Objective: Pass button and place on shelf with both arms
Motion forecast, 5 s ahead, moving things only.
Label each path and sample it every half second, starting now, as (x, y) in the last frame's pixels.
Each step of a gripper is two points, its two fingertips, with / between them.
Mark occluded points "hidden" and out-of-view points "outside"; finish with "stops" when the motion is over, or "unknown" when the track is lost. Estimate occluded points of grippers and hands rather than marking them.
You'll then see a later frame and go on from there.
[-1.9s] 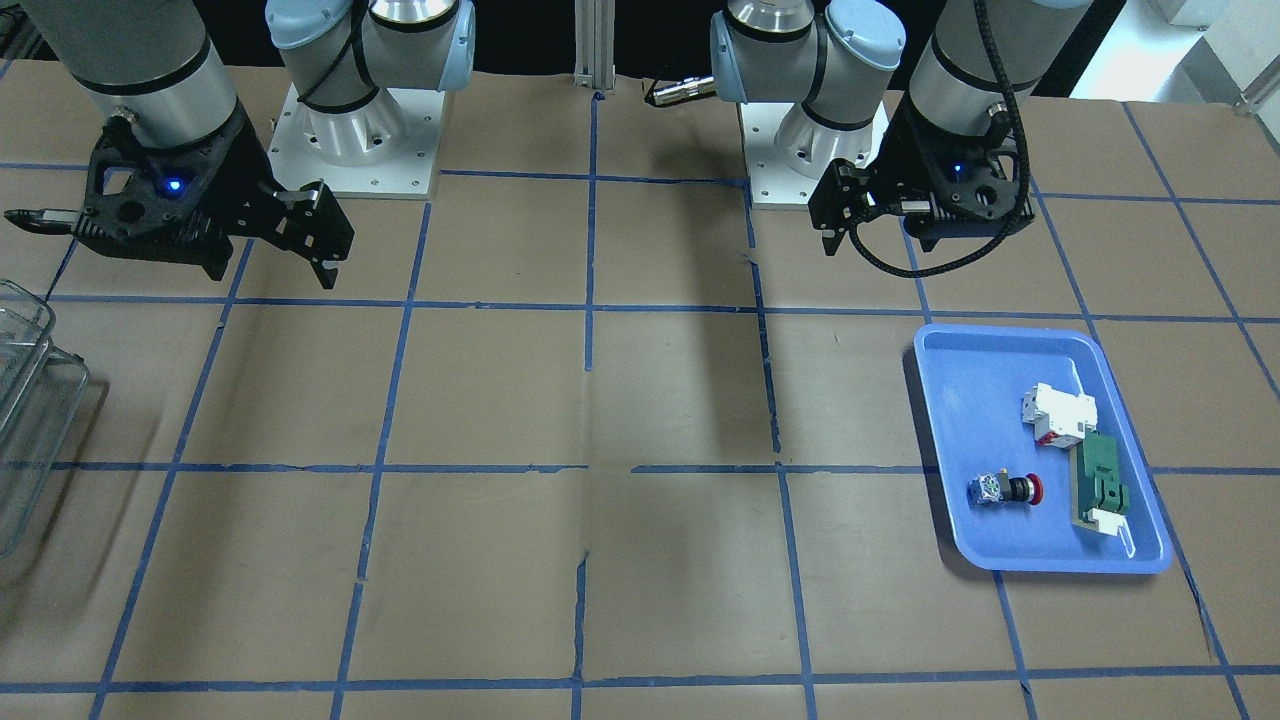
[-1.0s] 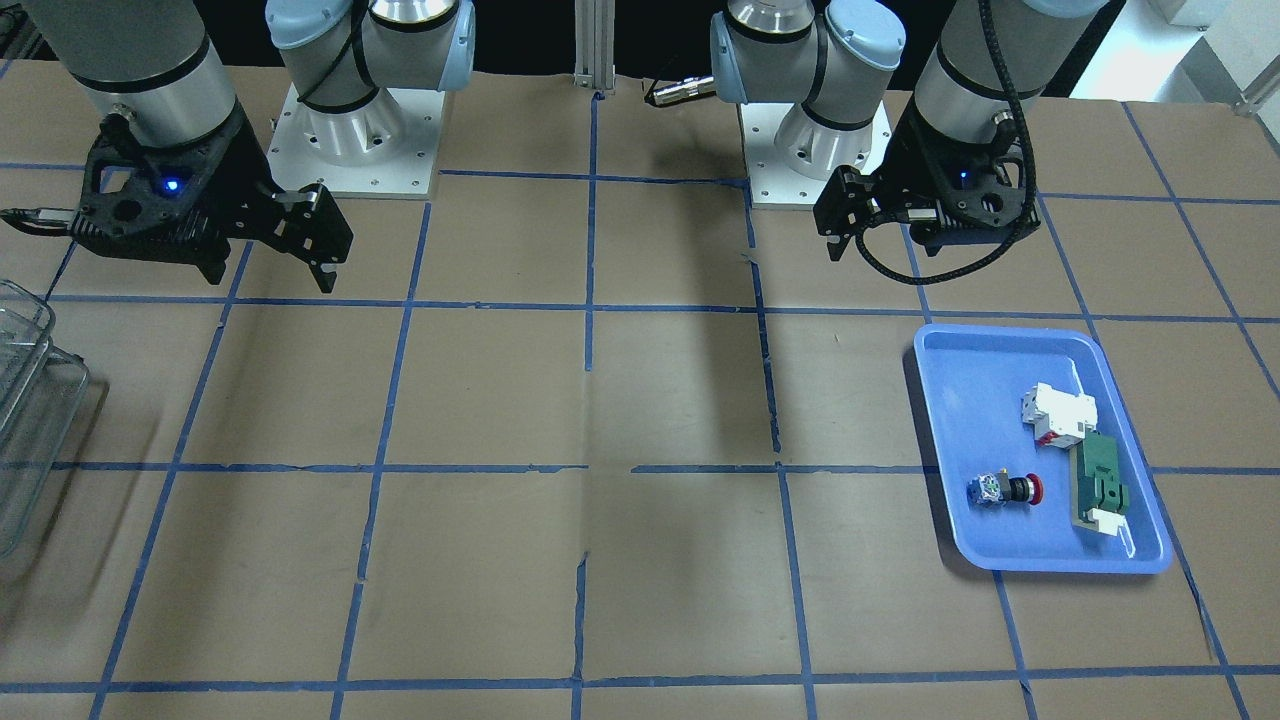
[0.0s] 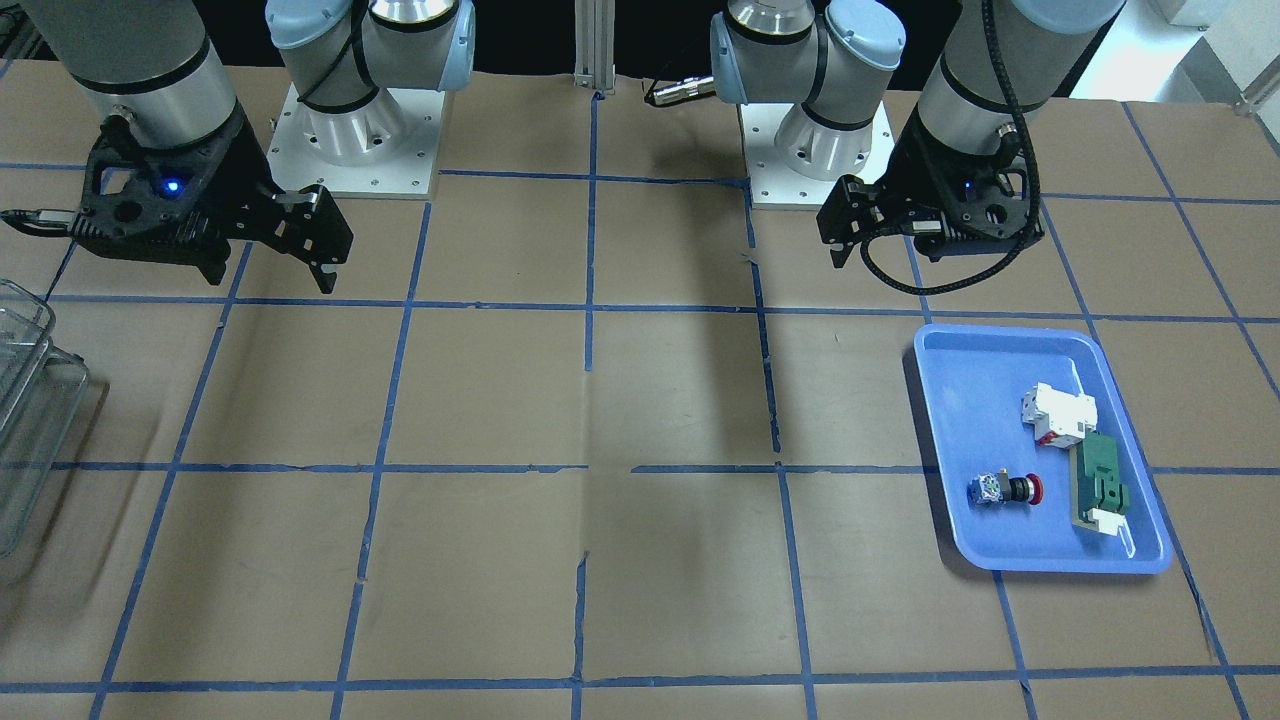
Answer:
robot's left gripper: (925, 257)/(838, 262) (930, 261)/(844, 267) (935, 262)/(848, 269) (942, 264)/(857, 272) (943, 264)/(858, 273) (940, 265)/(855, 273) (945, 268)/(862, 276) (1059, 295)/(1001, 331) (1124, 335)/(1109, 393) (1106, 384)/(1125, 448) (1077, 433)/(1105, 500)

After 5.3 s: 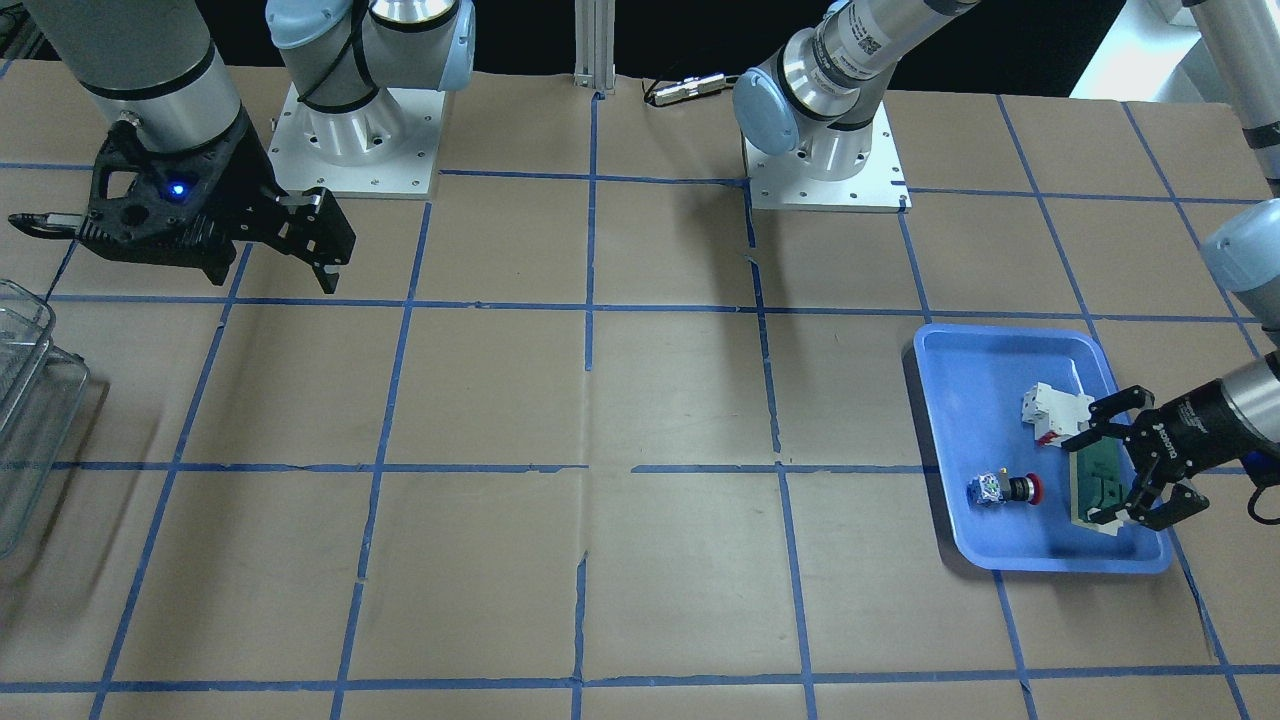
red-capped push button: (1006, 488) (1006, 488) (1006, 488) (1006, 488) (1006, 488) (1007, 486) (1007, 483) (984, 475) (882, 444) (746, 397) (610, 350)
robot's left gripper: (1066, 451)/(1093, 517) (1043, 460)/(1067, 525) (1029, 457)/(1053, 523) (1016, 451)/(1038, 516) (1011, 453)/(1030, 513) (1009, 465)/(1021, 504) (1013, 468)/(1022, 496) (995, 464)/(1005, 494) (889, 433)/(893, 465) (725, 378)/(722, 412) (623, 338)/(618, 373)
robot's right gripper: (329, 284)/(228, 276) (328, 284)/(228, 276) (328, 284)/(227, 276) (327, 284)/(227, 276) (328, 284)/(227, 276) (327, 284)/(227, 276) (326, 284)/(226, 276) (324, 283)/(223, 275) (319, 279)/(216, 274) (308, 254)/(201, 250) (321, 247)/(215, 247)

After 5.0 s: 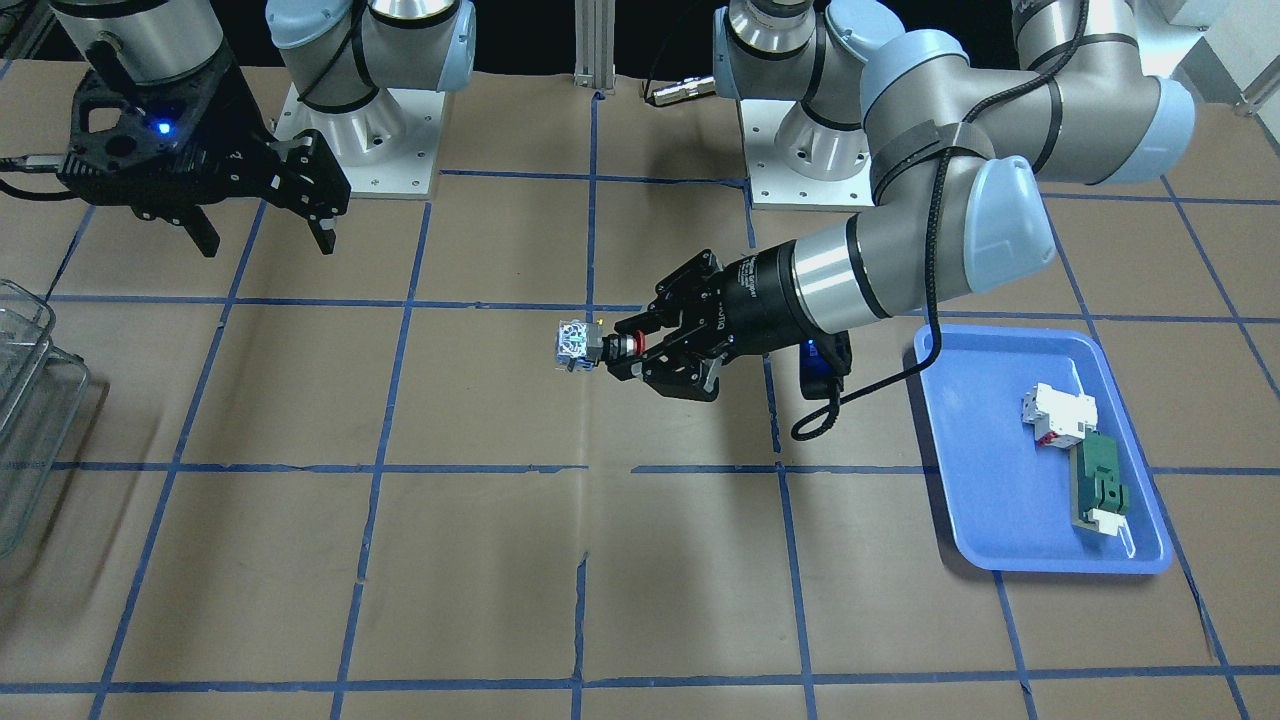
red-capped push button: (598, 346) (569, 337) (563, 334) (559, 331) (558, 330) (558, 330) (558, 330) (558, 330) (558, 330) (560, 329) (534, 338)
robot's left gripper: (618, 335)/(613, 370) (588, 325)/(581, 360) (584, 324)/(578, 360) (579, 320)/(572, 355) (578, 320)/(571, 355) (577, 319)/(570, 353) (576, 318)/(570, 353) (576, 318)/(570, 352) (576, 317)/(570, 352) (580, 313)/(573, 351) (603, 292)/(597, 374)
robot's right gripper: (324, 246)/(218, 249) (342, 224)/(239, 260) (399, 200)/(342, 267) (426, 220)/(407, 294) (499, 272)/(498, 353) (516, 261)/(510, 344) (528, 281)/(515, 363) (533, 291)/(519, 372) (536, 321)/(528, 369) stops

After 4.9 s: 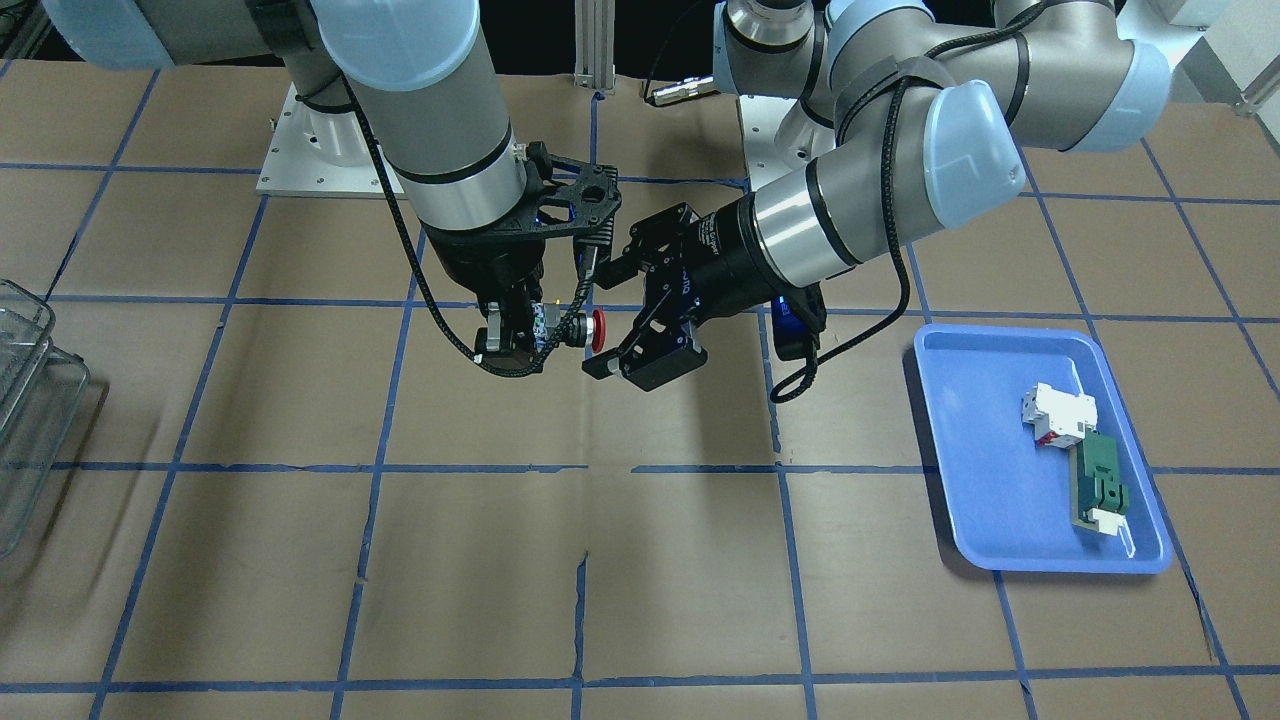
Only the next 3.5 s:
red-capped push button: (562, 328) (406, 381) hidden hidden hidden hidden hidden hidden
robot's left gripper: (595, 291)/(588, 369) (717, 351)/(712, 426) (914, 363)/(868, 416) (966, 279)/(895, 317) (955, 249)/(870, 262) (932, 242)/(845, 242) stops
robot's right gripper: (535, 328)/(530, 363) (420, 367)/(408, 404) (52, 376)/(18, 414) outside outside outside outside (200, 270)/(94, 326)

